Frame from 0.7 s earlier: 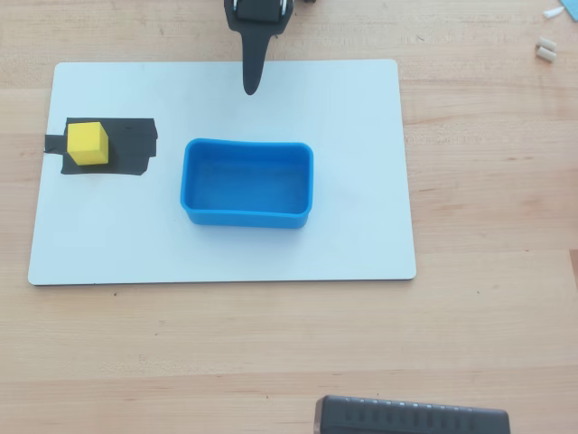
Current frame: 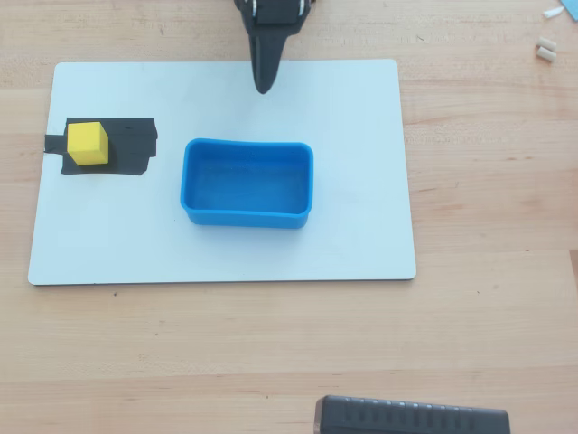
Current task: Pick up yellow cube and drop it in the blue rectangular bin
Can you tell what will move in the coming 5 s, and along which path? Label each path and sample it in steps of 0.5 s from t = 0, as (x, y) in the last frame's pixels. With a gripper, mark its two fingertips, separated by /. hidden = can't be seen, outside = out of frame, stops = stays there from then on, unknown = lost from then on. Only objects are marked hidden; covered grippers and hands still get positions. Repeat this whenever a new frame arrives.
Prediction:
yellow cube: (88, 144) (88, 144) (88, 144) (88, 144) (88, 144) (88, 136) (114, 121) (176, 127) (238, 156) (237, 170) (235, 183)
gripper: (263, 93)/(263, 93) (233, 64)/(233, 64) (117, 83)/(117, 83) (72, 97)/(66, 150) (84, 105)/(77, 174) (90, 115)/(87, 143) (111, 111)/(106, 137) (203, 109)/(199, 138) (241, 138)/(239, 165) (241, 150)/(239, 186) (242, 115)/(241, 135)

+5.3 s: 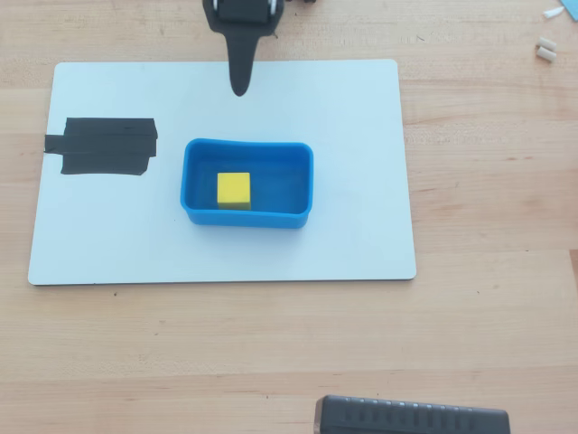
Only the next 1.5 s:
gripper: (244, 91)/(244, 91) (255, 99)/(255, 99) stops

